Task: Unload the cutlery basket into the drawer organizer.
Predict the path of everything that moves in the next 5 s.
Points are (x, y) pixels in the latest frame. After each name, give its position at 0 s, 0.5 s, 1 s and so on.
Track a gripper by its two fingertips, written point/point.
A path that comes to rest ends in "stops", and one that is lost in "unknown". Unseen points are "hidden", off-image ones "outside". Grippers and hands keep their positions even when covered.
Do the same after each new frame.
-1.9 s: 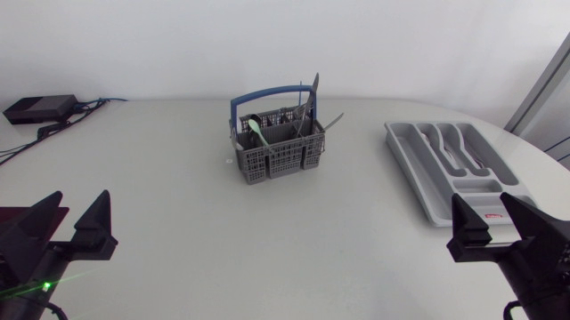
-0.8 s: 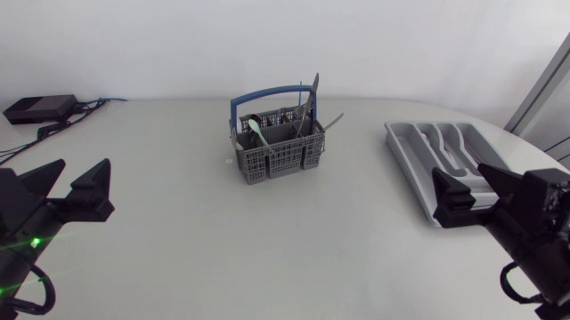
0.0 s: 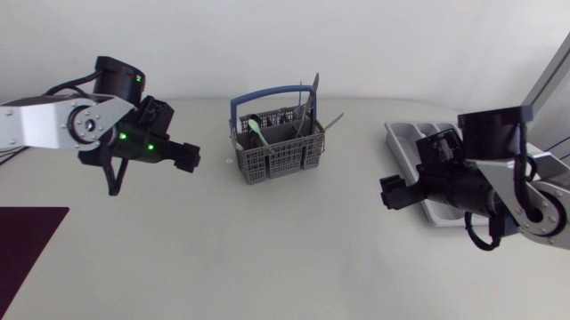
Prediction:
gray cutlery basket with blue handle: (278, 145) (278, 145) (278, 144) (267, 152) (257, 172) (250, 190) (250, 190) (250, 190) (262, 190) (273, 188) (269, 184)
large metal spoon: (241, 151) (241, 151) (247, 146) (236, 153) (221, 180) (208, 206) (208, 206) (208, 206) (219, 201) (229, 195) (226, 192)
metal table knife: (323, 131) (323, 131) (323, 130) (313, 141) (307, 164) (304, 186) (304, 186) (304, 186) (314, 192) (325, 197) (320, 194)
robot's left gripper: (170, 148)/(201, 159) (207, 120)/(232, 129) (229, 113)/(243, 119) (229, 120)/(234, 122) (200, 160)/(206, 164) (156, 167)/(180, 183) (159, 183)/(170, 186) (192, 175)/(192, 176) (212, 172)/(212, 172) (237, 169)/(238, 169) (220, 165)/(220, 165)
robot's right gripper: (379, 184)/(418, 170) (362, 196)/(395, 181) (354, 196)/(386, 180) (352, 195)/(384, 178) (349, 192)/(381, 174) (347, 195)/(378, 177) (338, 185)/(359, 178) (319, 184)/(320, 184) (310, 191)/(310, 191) (333, 200)/(333, 200) (319, 195)/(319, 195)

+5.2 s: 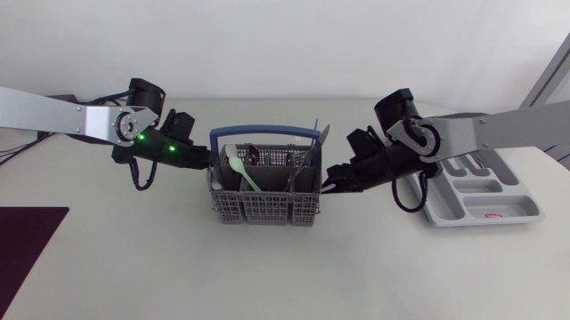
large metal spoon: (223, 191) (223, 191) (223, 191) (223, 191) (223, 191) (223, 191) hidden (223, 191) (223, 191) (225, 167) (232, 146)
robot's left gripper: (220, 163)/(220, 163) (213, 161)/(213, 161) (182, 156)/(182, 156) (174, 154)/(177, 157) (179, 169)/(184, 174) (178, 171)/(185, 178) (174, 174)/(185, 186) (174, 174)/(186, 187) (179, 178)/(190, 192) (185, 181)/(196, 195) (205, 153)/(215, 171)
robot's right gripper: (320, 193)/(320, 193) (324, 186)/(324, 186) (355, 181)/(355, 181) (359, 183)/(362, 181) (314, 184)/(322, 180) (261, 196)/(275, 186) (208, 194)/(225, 186) (201, 183)/(215, 178) (208, 177)/(209, 176) (211, 152)/(212, 152) (217, 119)/(217, 119)

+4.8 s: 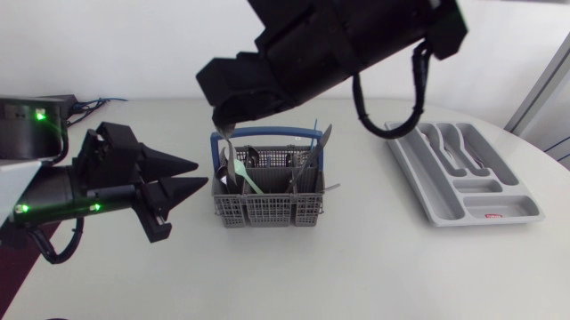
large metal spoon: (228, 138) (238, 158) (247, 221) (240, 226) (238, 228) (247, 211) (250, 182) (241, 167) (233, 156) (230, 156) (227, 156)
robot's left gripper: (198, 166)/(208, 182) (219, 173)/(225, 192) (227, 237)/(224, 267) (234, 269)/(229, 297) (234, 282)/(234, 286) (240, 254)/(240, 254) (248, 234)/(248, 234) (240, 219)/(240, 219) stops
robot's right gripper: (215, 124)/(215, 124) (226, 157)/(226, 157) (238, 224)/(238, 224) (225, 232)/(225, 232) (230, 240)/(230, 240) (256, 223)/(268, 199) (257, 241)/(271, 210) (231, 236)/(243, 210) (221, 211)/(229, 197) (223, 201)/(224, 200) (218, 206)/(222, 200)

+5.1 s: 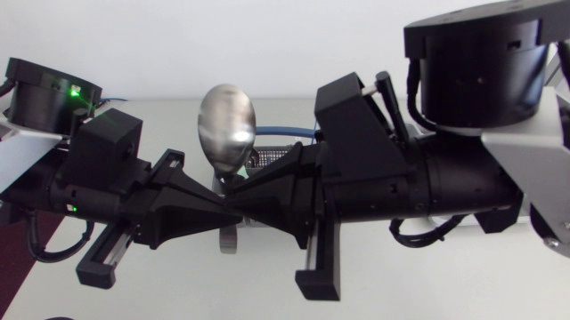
large metal spoon: (227, 156) (231, 161) (227, 161) (299, 138) (442, 78) (449, 98) (453, 119) (448, 131) (442, 137) (440, 143) (438, 148)
robot's left gripper: (241, 222)/(241, 222) (244, 225)/(244, 225) (243, 210)/(240, 223) (188, 102)/(185, 135) (174, 101)/(184, 130) (176, 116)/(192, 144) (177, 127)/(194, 157) (179, 133)/(196, 164) (186, 144)/(204, 179) (191, 146)/(211, 183) (210, 158)/(232, 199)
robot's right gripper: (218, 207)/(222, 200) (216, 209)/(219, 204) (218, 204)/(218, 204) (282, 181)/(282, 181) (420, 103)/(420, 103) (445, 114)/(445, 114) (454, 127)/(454, 127) (447, 136)/(447, 136) (442, 142)/(442, 142) (435, 148)/(442, 148) (435, 117)/(451, 115)

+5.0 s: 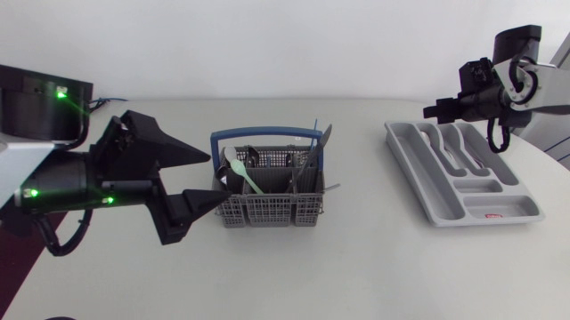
metal table knife: (319, 193) (319, 193) (319, 193) (319, 193) (319, 193) hidden hidden (323, 157) (323, 164) (323, 183) (324, 195)
robot's left gripper: (210, 158)/(232, 199) (269, 176)/(284, 220) (309, 170)/(322, 208) (324, 175)/(333, 201) (328, 181)/(332, 194) (330, 188)/(330, 189) (331, 164)/(331, 165) (333, 148)/(333, 148) (334, 146)/(334, 146) (338, 185)/(338, 185) (338, 201)/(338, 201)
robot's right gripper: (435, 117)/(451, 115) (406, 152)/(424, 147) (398, 182)/(416, 175) (398, 187)/(416, 180) (397, 188)/(415, 180) (396, 185)/(414, 176) (385, 187)/(402, 177) (365, 199)/(380, 185) (346, 220)/(357, 200) (335, 259)/(341, 232) (330, 276)/(333, 248)

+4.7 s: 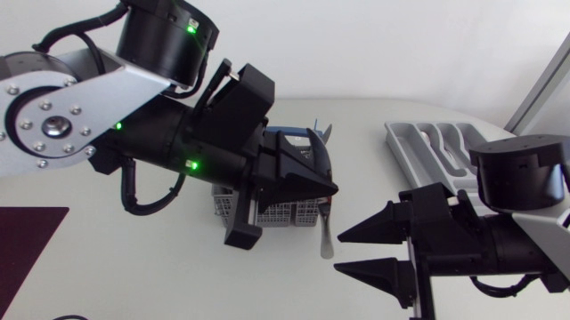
metal table knife: (323, 193) (324, 197) (324, 200) (326, 204) (352, 200) (406, 173) (473, 133) (503, 123) (498, 137) (485, 152) (479, 158)
robot's left gripper: (337, 194)/(337, 194) (339, 201)/(339, 201) (339, 202)/(339, 203) (341, 206)/(341, 207) (310, 111)/(330, 141) (268, 82)/(295, 101) (271, 115)/(302, 143) (280, 132)/(308, 164) (281, 132)/(308, 165) (277, 131)/(304, 164) (285, 136)/(311, 171)
robot's right gripper: (332, 270)/(337, 240) (327, 277)/(330, 252) (320, 265)/(322, 248) (317, 258)/(317, 256) (344, 256)/(344, 254) (394, 218)/(395, 217) (466, 162)/(467, 161) (498, 152)/(500, 152) (494, 163)/(496, 163) (488, 171)/(491, 171) (482, 163)/(500, 161)

